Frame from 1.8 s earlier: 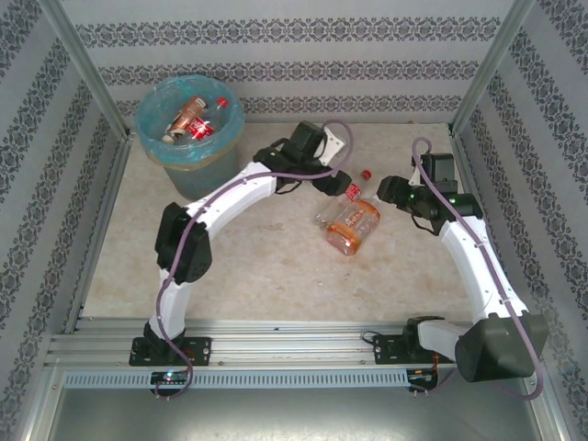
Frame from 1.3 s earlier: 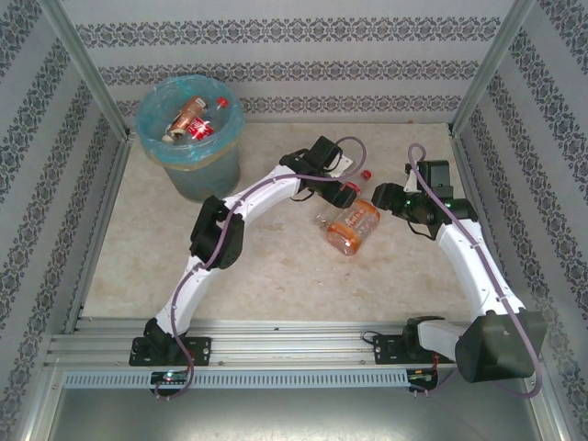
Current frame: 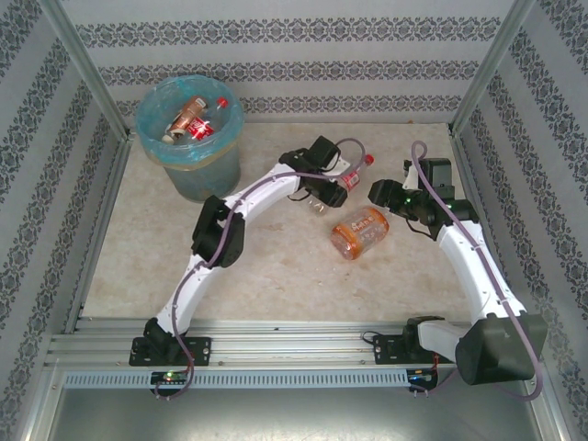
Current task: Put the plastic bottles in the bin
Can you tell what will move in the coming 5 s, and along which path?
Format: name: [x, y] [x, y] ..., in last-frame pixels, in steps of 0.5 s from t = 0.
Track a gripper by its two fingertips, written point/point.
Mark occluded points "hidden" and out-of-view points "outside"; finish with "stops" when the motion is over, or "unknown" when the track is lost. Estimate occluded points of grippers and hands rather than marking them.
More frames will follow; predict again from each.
clear cola bottle with red cap and label: [340, 185] [347, 116] [294, 90] [181, 76] [180, 103] [177, 105] [180, 106] [176, 117] stops
robot's left gripper: [328, 193]/[340, 200] [328, 134]/[341, 145] [279, 109]/[294, 119] [172, 99]/[191, 102] [162, 107]/[193, 109] [163, 89]/[185, 89] [172, 102]/[186, 102] [168, 114]/[183, 113] [161, 117]/[187, 116] [150, 98]/[180, 97] [166, 83]/[201, 88]
robot's right gripper: [372, 193]/[389, 201] [355, 179]/[372, 184] [298, 151]/[315, 151] [274, 151]/[291, 151] [274, 151]/[291, 151] [271, 154]/[289, 154] [269, 156]/[287, 156] [269, 157]/[286, 157] [268, 159]/[285, 159] [269, 159]/[287, 159] [303, 153]/[325, 156]

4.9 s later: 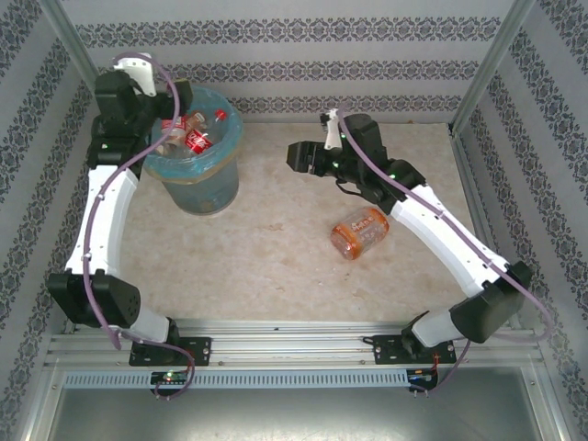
large bottle with orange label: [361, 232] [361, 232] [361, 232] [361, 232] [361, 232] [363, 230] [366, 227] [365, 226] [364, 224] [363, 224] [355, 218]
robot's left gripper: [148, 82]/[183, 83] [268, 125]/[300, 145] [314, 188]/[338, 209] [325, 207]/[346, 228] [347, 218]/[366, 242] [352, 219]/[371, 244] [353, 214]/[371, 240] [351, 213]/[369, 239] [350, 210]/[366, 238] [349, 209]/[364, 237] [346, 204]/[363, 233]
robot's right gripper: [290, 153]/[311, 154] [379, 195]/[405, 206] [394, 218]/[413, 233] [386, 211]/[402, 225] [386, 211]/[401, 226] [383, 210]/[397, 226] [385, 208]/[398, 224] [386, 205]/[395, 218] [384, 203]/[394, 218] [386, 202]/[390, 210] [383, 195]/[387, 202]

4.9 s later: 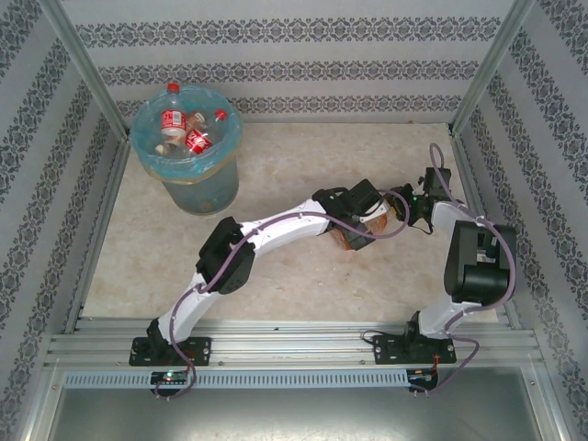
clear cola bottle with red cap and label: [174, 117] [174, 117] [174, 117] [174, 117] [164, 115] [162, 116] [162, 117] [163, 116] [165, 120] stops
large bottle with orange label: [361, 226] [330, 186] [284, 144] [217, 102] [200, 117] [202, 128] [202, 130] [199, 130] [195, 137] [191, 143] [188, 142]
robot's left gripper: [347, 208]/[363, 237] [322, 167]/[347, 198] [219, 151]/[258, 169] [160, 152]/[208, 162] [146, 152]/[195, 161] [155, 149]/[201, 159] [197, 109]/[228, 118] [191, 108]/[214, 112] [183, 121]/[204, 124] [184, 118]/[212, 120] [178, 102]/[210, 103]
robot's right gripper: [385, 199]/[389, 206] [366, 160]/[373, 165] [307, 95]/[315, 97] [236, 58]/[246, 59] [213, 78]/[221, 79] [205, 80]/[233, 86] [276, 34]/[302, 49] [303, 94]/[329, 107] [306, 91]/[332, 104] [302, 93]/[328, 105] [296, 92]/[322, 104]

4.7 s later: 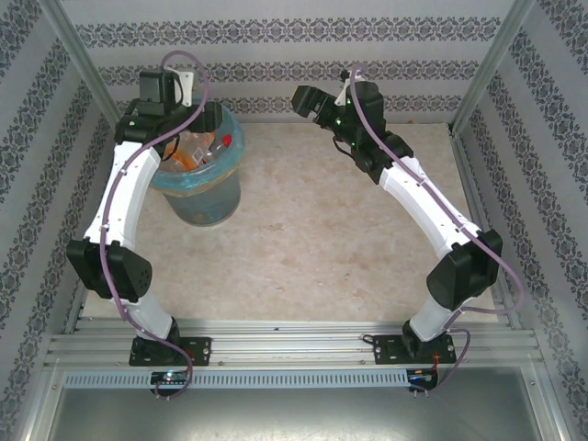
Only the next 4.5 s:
large bottle with orange label: [189, 143] [187, 141] [187, 141] [187, 141] [187, 141] [188, 140] [188, 139] [189, 137] [190, 132] [190, 130]
robot's left gripper: [186, 110]/[215, 112] [171, 98]/[204, 99] [158, 80]/[182, 79] [158, 94]/[180, 92] [151, 161]/[177, 161] [203, 214]/[225, 222] [183, 211]/[207, 215] [169, 217]/[199, 216] [165, 211]/[197, 208] [166, 209]/[197, 206]
robot's right gripper: [298, 94]/[325, 106] [295, 92]/[322, 104] [295, 98]/[321, 110] [329, 124]/[355, 136] [414, 172]/[444, 188] [407, 200]/[440, 209] [392, 203]/[424, 207] [387, 208]/[418, 211] [388, 199]/[420, 203] [388, 200]/[420, 204]

